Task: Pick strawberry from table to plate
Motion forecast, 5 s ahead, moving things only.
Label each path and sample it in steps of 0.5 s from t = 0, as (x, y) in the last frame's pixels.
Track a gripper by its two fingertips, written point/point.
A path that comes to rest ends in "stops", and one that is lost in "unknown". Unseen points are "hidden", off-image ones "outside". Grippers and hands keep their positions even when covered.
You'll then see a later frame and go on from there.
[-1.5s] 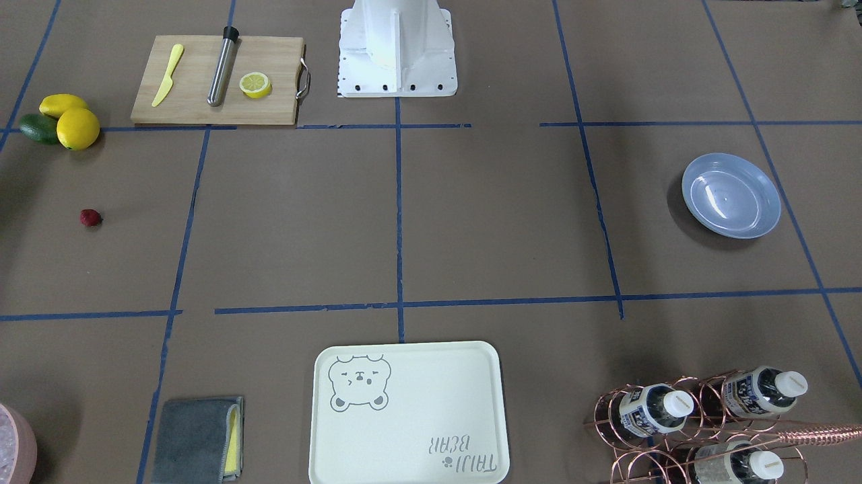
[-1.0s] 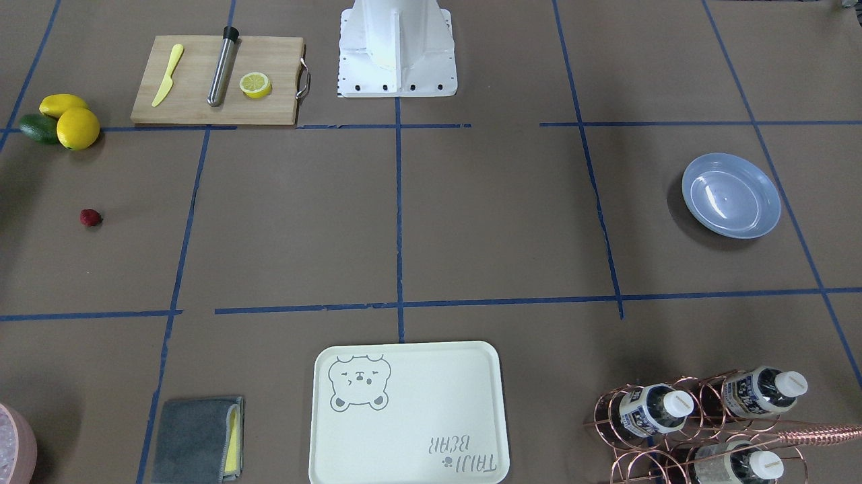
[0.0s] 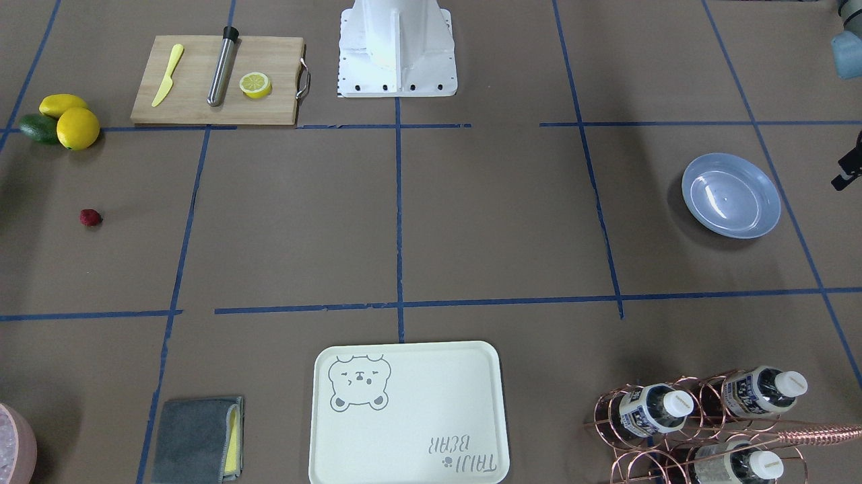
blue plate: (731, 196) (731, 196) (731, 196) (731, 196) (731, 196) (727, 199) (693, 211) (644, 229) (577, 239) (447, 218) (410, 211)
robot's left gripper: outside/(838, 187) (820, 196)/(785, 196) (792, 195)/(761, 196) (785, 195)/(759, 196) (778, 196)/(756, 197) (765, 197)/(762, 197) (764, 190)/(762, 191) (748, 209)/(747, 210) (565, 214)/(563, 215) (461, 191)/(459, 192) (445, 184)/(443, 185)
robot's right gripper: outside outside outside outside outside outside outside outside outside outside (31, 195)/outside

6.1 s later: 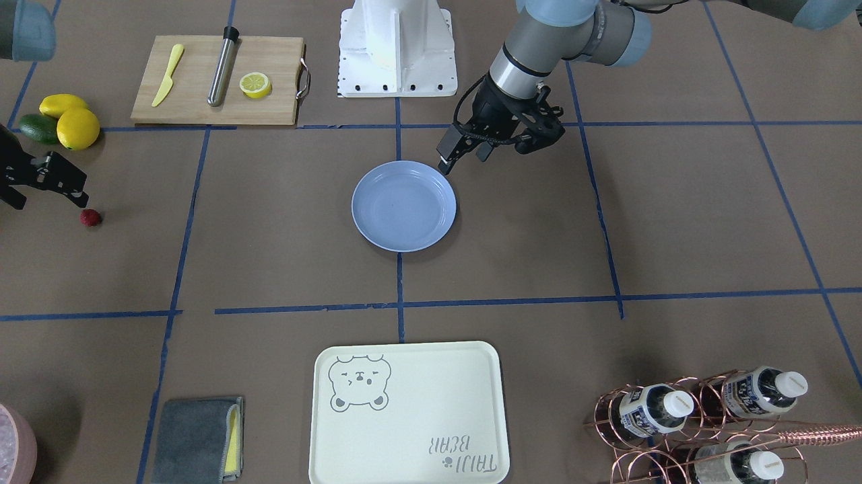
red strawberry: (90, 218) (90, 218) (90, 218) (90, 218) (90, 218) (146, 208) (214, 196) (306, 193) (381, 193) (399, 203) (404, 206)
robot's left gripper: (485, 161)/(450, 173) (487, 161)/(452, 173) (487, 161)/(452, 174) (487, 161)/(452, 173) (487, 162)/(452, 174) (498, 166)/(461, 178) (549, 189)/(507, 200) (616, 208)/(567, 217) (696, 212)/(642, 218) (723, 212)/(667, 216) (724, 211)/(667, 216)
robot's right gripper: (88, 214)/(34, 217) (99, 222)/(49, 226) (109, 218)/(60, 223) (109, 219)/(67, 222) (101, 223)/(84, 224) (127, 213)/(110, 216) (234, 197)/(216, 199) (341, 190)/(324, 192) (404, 198)/(388, 198) (410, 210)/(395, 210) (411, 210)/(392, 211)

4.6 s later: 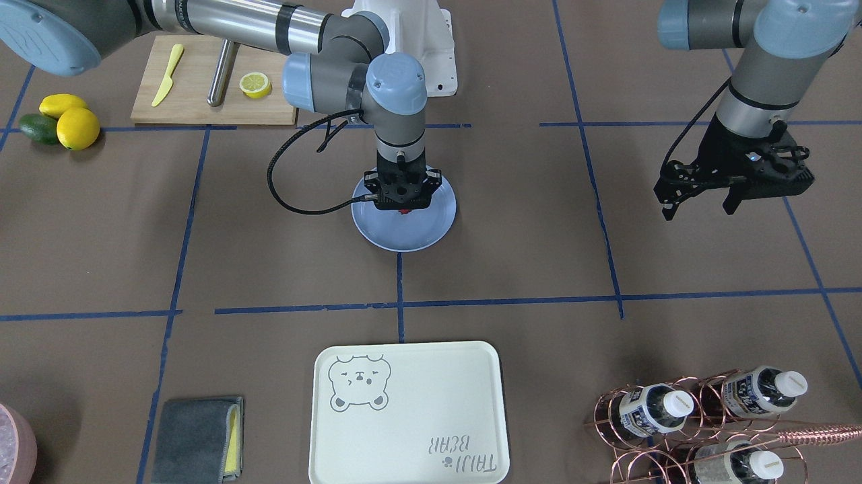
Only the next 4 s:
robot's left gripper: (723, 211)/(667, 216) (724, 211)/(667, 216) (737, 212)/(680, 215) (859, 195)/(797, 191) outside outside outside outside outside
robot's right gripper: (409, 211)/(395, 211) (415, 209)/(391, 210) (415, 197)/(366, 197) (297, 178)/(237, 182) (84, 178)/(13, 192) outside outside outside outside

